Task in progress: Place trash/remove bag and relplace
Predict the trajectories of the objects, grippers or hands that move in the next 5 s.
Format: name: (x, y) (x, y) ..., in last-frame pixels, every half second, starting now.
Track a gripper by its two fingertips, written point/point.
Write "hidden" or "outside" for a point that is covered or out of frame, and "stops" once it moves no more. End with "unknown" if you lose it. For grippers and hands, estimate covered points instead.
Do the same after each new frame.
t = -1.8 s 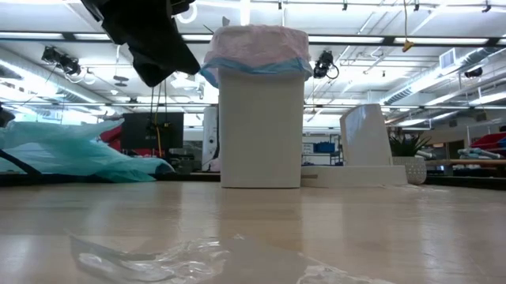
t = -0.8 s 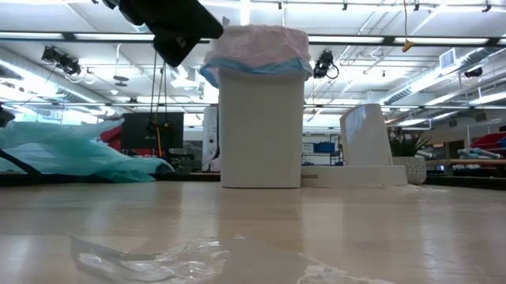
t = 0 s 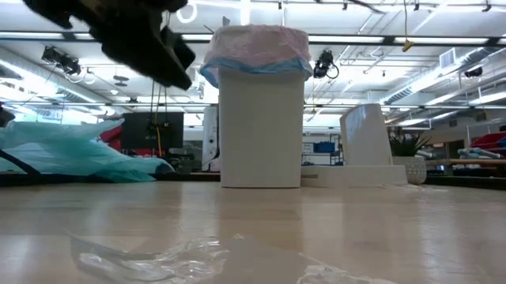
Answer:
large clear plastic wrapper: (225, 266) (225, 266) (225, 266) (225, 266) (225, 266) (225, 266) (225, 266) (225, 266) (225, 266) (289, 259) (320, 118)
robot's left gripper: (188, 83)/(187, 83) (182, 87)/(182, 87) (181, 81)/(181, 81) (188, 70)/(188, 70) outside outside outside outside (263, 168)/(141, 178) outside (322, 98)/(322, 98)
robot's right gripper: outside outside (264, 1)/(269, 6) outside outside outside outside outside outside outside outside

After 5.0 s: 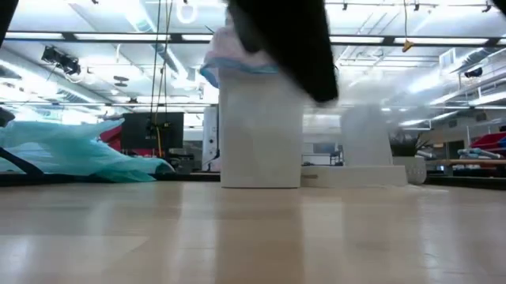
large clear plastic wrapper: (320, 118) (281, 43) hidden hidden hidden hidden hidden hidden hidden hidden hidden
robot's left gripper: (322, 98)/(322, 98) outside outside outside (255, 4)/(258, 2) (248, 10)/(255, 7) outside outside (156, 34)/(148, 12) (143, 50)/(128, 38) (147, 58)/(131, 46)
robot's right gripper: outside outside outside outside outside outside outside outside outside outside/(473, 132) outside

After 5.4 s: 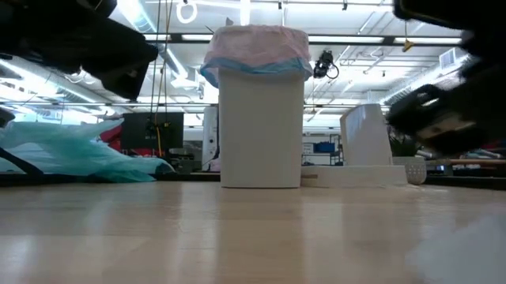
white crumpled tissue: (471, 254) hidden hidden (263, 5) hidden hidden hidden hidden hidden hidden hidden
small clear plastic scrap: (411, 188) (411, 188) (411, 188) (411, 188) (411, 188) (411, 188) (411, 188) (411, 188) (411, 188) (406, 171) (395, 127)
robot's left gripper: (156, 53)/(143, 40) (176, 30)/(169, 21) outside (185, 11)/(184, 2) (176, 21)/(176, 20) (137, 45)/(137, 45) (134, 49)/(134, 48) (135, 48)/(135, 48) (141, 45)/(141, 45) stops
robot's right gripper: outside (329, 4)/(329, 4) outside (262, 8)/(262, 8) (260, 21)/(263, 26) (295, 19)/(299, 25) (382, 62)/(386, 63) (448, 100)/(457, 102) (440, 139)/(456, 144) (399, 171)/(420, 170) (396, 195)/(404, 195)

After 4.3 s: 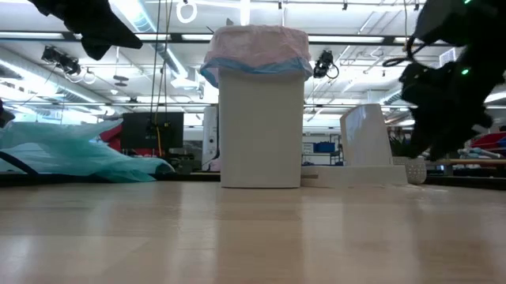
small clear plastic scrap: (411, 188) (399, 145) (387, 102) (376, 58) hidden hidden hidden hidden hidden hidden hidden
robot's left gripper: (141, 46)/(141, 46) (143, 45)/(143, 45) (145, 44)/(145, 44) (147, 39)/(147, 39) (148, 29)/(148, 29) (148, 29)/(148, 29) (149, 31)/(149, 30) (148, 33)/(148, 32) (144, 50)/(144, 50) (150, 47)/(150, 47) (166, 40)/(166, 40)
robot's right gripper: (410, 154)/(429, 156) (402, 198)/(421, 194) (393, 169)/(394, 170) (382, 63)/(382, 63) outside outside (253, 29)/(255, 32) (257, 14)/(262, 23) (314, 3)/(320, 12) (374, 46)/(382, 54) (345, 80)/(350, 91)

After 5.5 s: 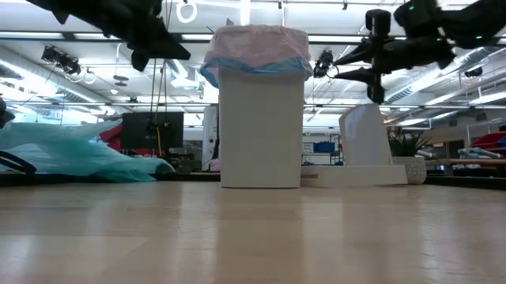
pink trash bag with blue hem: (257, 52) (257, 52) (258, 51) (260, 49) (259, 47) (257, 45) (255, 44) stops
robot's left gripper: (190, 56)/(190, 56) (190, 60)/(190, 60) (179, 81)/(179, 81) (174, 89)/(174, 89) (175, 85)/(175, 85) (182, 92)/(182, 92) (189, 102)/(189, 102) (189, 100)/(189, 94) (201, 95)/(201, 80) (203, 86)/(202, 71) (205, 61)/(203, 56)
robot's right gripper: (334, 63)/(335, 73) (313, 63)/(312, 73) (309, 63)/(309, 64) (305, 28)/(305, 28) outside outside outside outside outside outside outside

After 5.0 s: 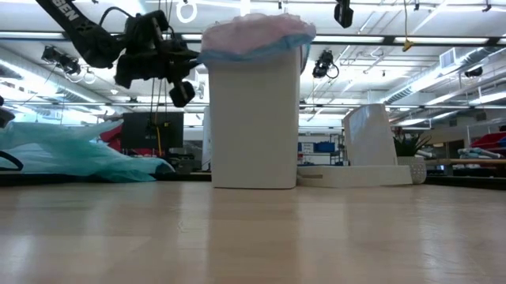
pink trash bag with blue hem: (256, 40) (255, 39) (255, 32) (252, 31) (249, 30) (247, 28) (247, 29) (248, 30) stops
white trash bin: (254, 106) (254, 106) (254, 106) (242, 106) (232, 106) stops
robot's left gripper: (205, 61)/(203, 56) (194, 48)/(194, 48) outside outside outside outside outside outside outside stops
robot's right gripper: outside outside outside (310, 0)/(310, 0) (315, 8)/(315, 8) (313, 45)/(313, 45) (304, 67)/(304, 67) (312, 68)/(312, 71) (307, 59)/(308, 73) (288, 57)/(288, 70) (287, 57)/(288, 66)

